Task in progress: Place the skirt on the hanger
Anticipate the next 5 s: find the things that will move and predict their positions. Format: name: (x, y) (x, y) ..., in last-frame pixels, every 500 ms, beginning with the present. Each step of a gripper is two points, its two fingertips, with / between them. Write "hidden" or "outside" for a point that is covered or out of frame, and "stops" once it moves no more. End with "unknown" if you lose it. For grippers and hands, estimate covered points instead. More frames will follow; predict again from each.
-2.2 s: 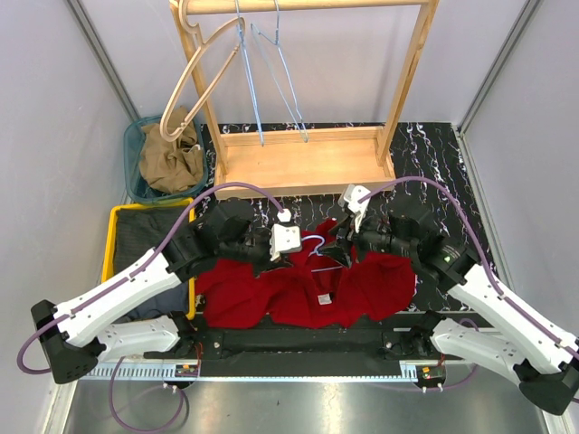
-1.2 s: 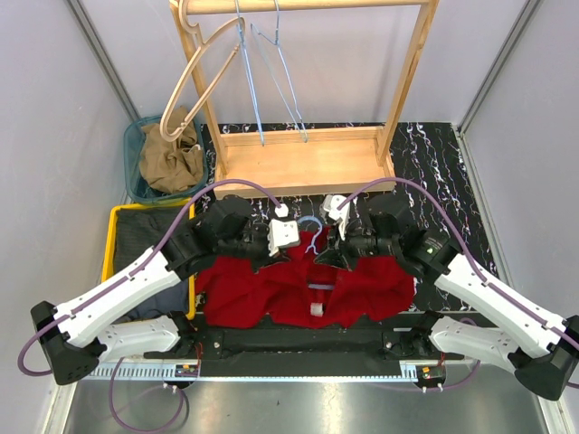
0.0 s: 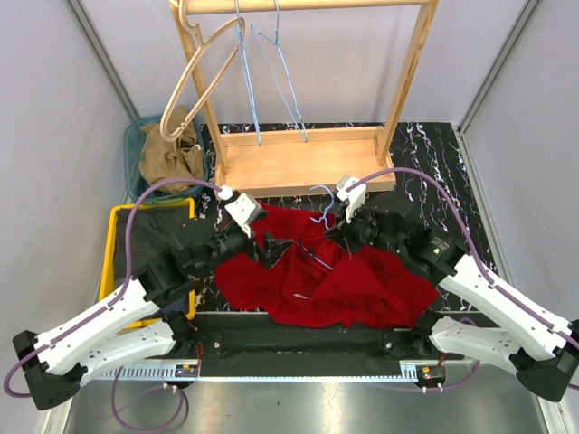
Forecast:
red skirt: (322, 273) (331, 267) (329, 259) (327, 254) (325, 254) (324, 251) (328, 238) (343, 216) (366, 142) (359, 120) (365, 113)
blue wire hanger: (319, 240) (322, 224) (322, 216) (323, 213) (323, 209) (323, 204) (338, 194) (357, 164) (371, 85) (369, 62) (382, 56)
left gripper: (292, 241)/(271, 266) (306, 224)/(293, 249) (290, 207)/(286, 211) (287, 183)/(283, 187) (279, 186)/(275, 190) (265, 190)/(260, 204) (263, 190)/(256, 222) (268, 198)/(255, 231) (273, 206)/(257, 238) stops
right gripper: (326, 232)/(326, 237) (327, 219)/(327, 223) (326, 211)/(326, 216) (326, 210)/(326, 215) (329, 208)/(329, 212) (330, 202)/(330, 206) (347, 185)/(347, 190) (370, 145)/(370, 152) (378, 79)/(378, 85) (378, 51)/(379, 57) (390, 45)/(391, 51)

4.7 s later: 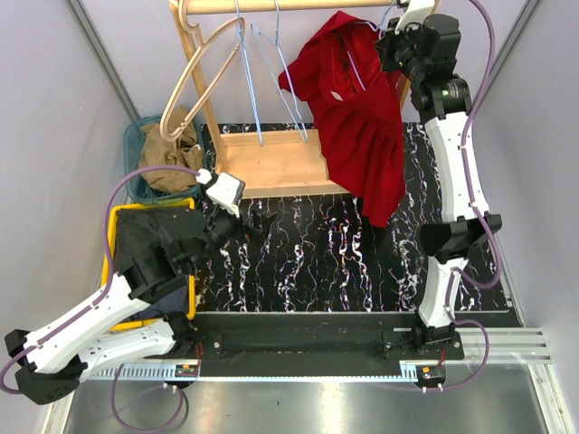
red skirt: (354, 112) (372, 114) (384, 117) stops
blue wire hanger: (366, 54) (391, 57) (396, 58) stops
tan skirt with white lining: (171, 154) (171, 154) (171, 154) (171, 154) (171, 153) (172, 152) (172, 153) (165, 170) (159, 187) (173, 209) (187, 219)
left gripper: (277, 214)/(260, 244) (269, 208)/(259, 237) (254, 187)/(254, 223) (212, 167)/(221, 200) (195, 157)/(203, 187) (195, 152)/(196, 176) (194, 148)/(189, 164) (166, 130)/(164, 141) (138, 111)/(140, 118) (159, 138)/(157, 143) (181, 163)/(178, 167)
right gripper: (376, 42)/(377, 49) (398, 46)/(399, 53) (407, 47)/(411, 70) (398, 118)/(412, 149) (374, 153)/(384, 182) (353, 162)/(352, 191) (337, 170)/(326, 199) (339, 168)/(324, 195) (341, 166)/(323, 192) (310, 185)/(295, 209) (260, 216)/(251, 236)

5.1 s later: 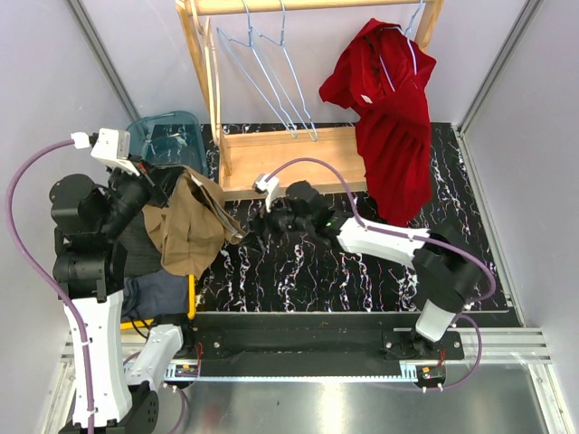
tan skirt with white lining: (190, 221) (213, 222) (236, 224) (264, 229) (281, 247) (284, 254) stops
left gripper: (185, 168)/(182, 172) (189, 165)/(186, 169) (194, 163)/(191, 166) (206, 167)/(203, 171) (247, 202)/(245, 205) (261, 232)/(258, 235) (261, 231)/(253, 238) (256, 217)/(244, 233) (256, 161)/(236, 186) (279, 83)/(270, 107) (275, 57)/(278, 88)
right gripper: (251, 222)/(242, 241) (267, 210)/(262, 223) (284, 199)/(282, 206) (307, 193)/(306, 197) (332, 219)/(332, 223) (343, 231)/(344, 235) (343, 217)/(338, 230) (343, 194)/(333, 219) (343, 186)/(331, 213) (342, 188)/(328, 215) (341, 191)/(326, 218)

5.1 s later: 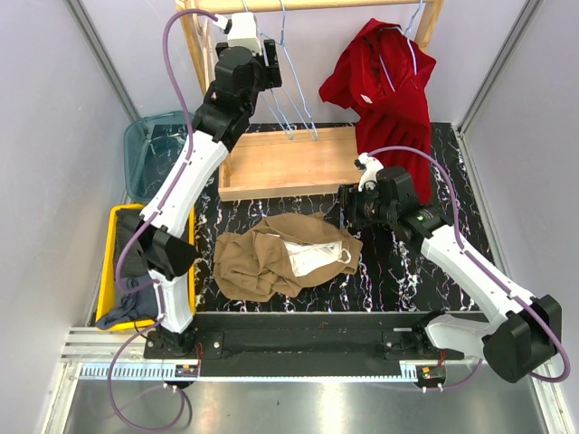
blue wire hanger: (258, 71) (253, 71) (237, 70) (221, 98) (194, 189) (243, 254) (251, 257) (263, 262) (274, 265) (278, 264) (280, 262)
blue wire hanger: (287, 71) (286, 71) (279, 67) (280, 63) (276, 65) (282, 69) (284, 70) (285, 71) (285, 71) (287, 70) (289, 69)
left gripper: (274, 54)/(280, 86) (267, 77)/(269, 90) (256, 74)/(258, 86) (225, 111)/(223, 120) (199, 196)/(195, 200) (240, 257)/(237, 261) (249, 261)/(247, 265) (261, 266)/(258, 270) (271, 270)/(268, 274) (276, 268)/(273, 272) (279, 267)/(276, 270)
right gripper: (341, 191)/(326, 218) (341, 191)/(325, 219) (341, 191)/(325, 219) (345, 191)/(331, 215) (351, 210)/(340, 234) (362, 227)/(352, 252) (358, 231)/(350, 252) (356, 234)/(349, 251) (356, 235)/(348, 252) (354, 239)/(347, 254) (354, 242)/(348, 255)

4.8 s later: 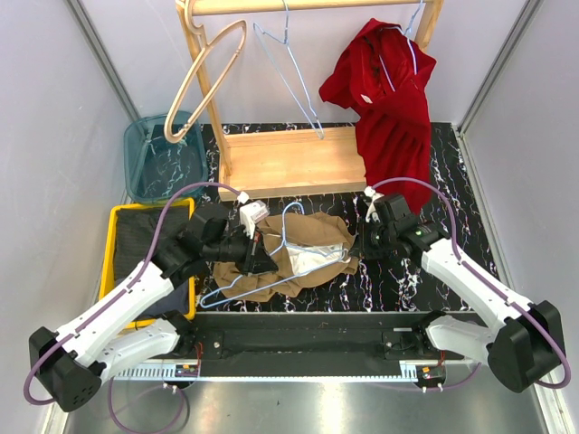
tan skirt with white lining: (284, 256) (284, 256) (284, 256) (285, 256) (289, 257) (295, 258) stops
blue wire hanger: (280, 262) (280, 263) (280, 263) (281, 262) (286, 259) (286, 261) (285, 261) (288, 258) (294, 255) (301, 250) (313, 248)
left gripper: (279, 266)/(276, 269) (279, 268)/(277, 272) (279, 268)/(276, 272) (282, 269)/(279, 272) (289, 267)/(286, 271) (288, 268)/(285, 271) (286, 267)/(283, 271) (288, 264)/(286, 267) (295, 260)/(292, 263) (304, 254)/(301, 258) (312, 253)/(309, 257)
right gripper: (356, 241)/(349, 254) (353, 245)/(347, 256) (348, 249)/(344, 256) (343, 247)/(341, 252) (335, 248)/(335, 251) (338, 242)/(338, 247) (358, 229)/(356, 243) (357, 225)/(353, 238) (344, 226)/(345, 237) (338, 226)/(349, 240) (328, 233)/(340, 245)

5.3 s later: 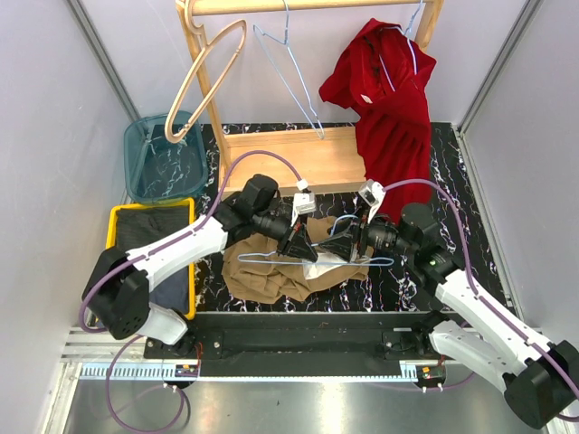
tan skirt with white lining: (295, 259) (295, 259) (296, 261) (297, 262) (298, 262) (299, 259) (300, 250) (300, 248) (298, 251) stops
blue wire hanger: (322, 248) (319, 247) (322, 249) (328, 245) (334, 238) (335, 237) (334, 235) (335, 237) (337, 242) (341, 238) (342, 240)
left gripper: (318, 256)/(314, 260) (315, 252)/(311, 257) (315, 246)/(297, 249) (302, 246)/(280, 255) (277, 253)/(264, 265) (267, 248)/(262, 256) (273, 222)/(269, 228) (271, 206)/(271, 222) (267, 197)/(271, 228) (299, 182)/(297, 217) (306, 200)/(299, 218)
right gripper: (319, 242)/(326, 250) (320, 240)/(325, 245) (321, 237)/(324, 241) (327, 229)/(328, 232) (334, 222)/(335, 226) (335, 221)/(336, 225) (336, 219)/(337, 223) (336, 221)/(337, 225) (337, 225)/(337, 229) (344, 221)/(344, 224) (345, 221)/(346, 225)

